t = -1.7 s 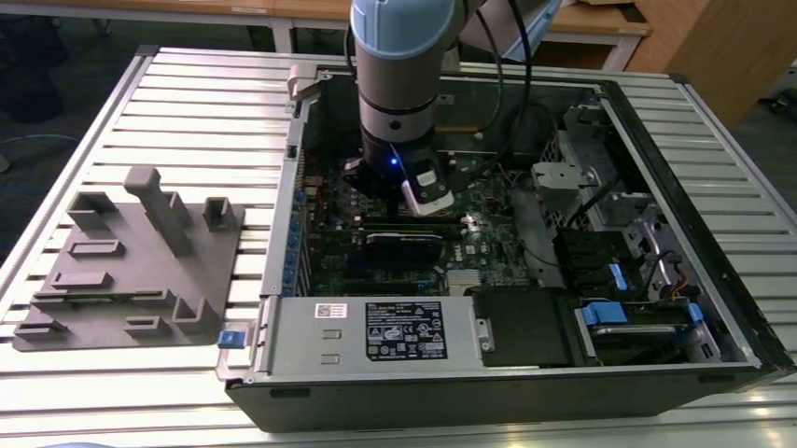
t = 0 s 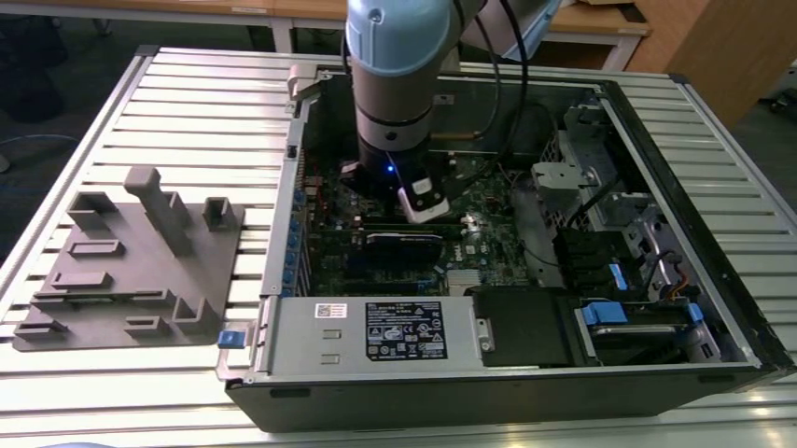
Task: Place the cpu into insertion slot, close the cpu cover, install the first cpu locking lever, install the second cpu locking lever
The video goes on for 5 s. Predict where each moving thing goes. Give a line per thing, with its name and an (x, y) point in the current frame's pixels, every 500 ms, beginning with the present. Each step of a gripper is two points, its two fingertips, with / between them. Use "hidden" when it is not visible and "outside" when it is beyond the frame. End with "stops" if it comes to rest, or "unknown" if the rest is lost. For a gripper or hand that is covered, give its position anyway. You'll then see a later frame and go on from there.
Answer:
gripper: (394, 217)/(394, 217) (392, 219)/(392, 219) (391, 219)/(391, 219) (391, 216)/(391, 216) (392, 208)/(392, 208) (393, 202)/(392, 202) (398, 204)/(398, 204) (408, 204)/(408, 204) (413, 204)/(412, 204) (414, 198)/(414, 198) (417, 193)/(416, 193)

